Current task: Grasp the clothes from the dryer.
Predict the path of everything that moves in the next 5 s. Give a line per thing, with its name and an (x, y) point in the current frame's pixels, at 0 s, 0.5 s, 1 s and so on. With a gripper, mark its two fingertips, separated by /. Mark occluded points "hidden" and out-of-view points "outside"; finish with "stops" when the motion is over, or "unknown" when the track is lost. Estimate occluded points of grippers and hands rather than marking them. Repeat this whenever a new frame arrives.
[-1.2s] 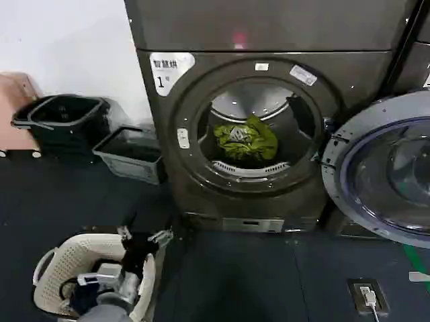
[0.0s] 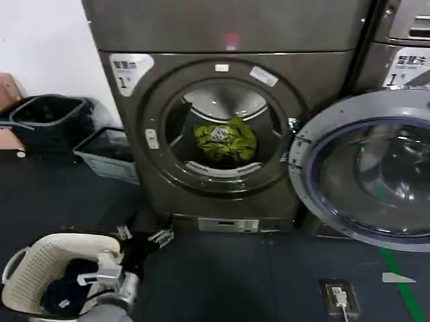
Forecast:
green garment: (226, 140) (214, 140) (206, 141) (204, 142) (201, 151) (198, 161) (197, 173) (198, 185) (199, 190) stops
robot's left gripper: (143, 218)/(170, 220) (144, 216)/(171, 219) (137, 211)/(166, 213) (138, 206)/(166, 209) (145, 203)/(173, 206) (147, 203)/(175, 206) (147, 205)/(175, 208) (147, 204)/(175, 208) (157, 183)/(182, 185) (173, 144)/(195, 146) (209, 140)/(226, 149)

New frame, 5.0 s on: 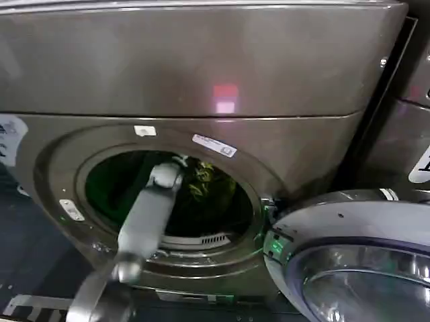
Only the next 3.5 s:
green garment: (199, 190) (199, 190) (201, 191) (201, 191) (204, 187) (204, 182) (199, 181) (196, 180)
robot's left gripper: (209, 140)/(226, 149) (220, 166)/(225, 183) (195, 182)/(196, 199) (192, 198)/(192, 198) (206, 190)/(206, 190) (220, 149)/(220, 149) (194, 128)/(194, 128) (185, 125)/(185, 125)

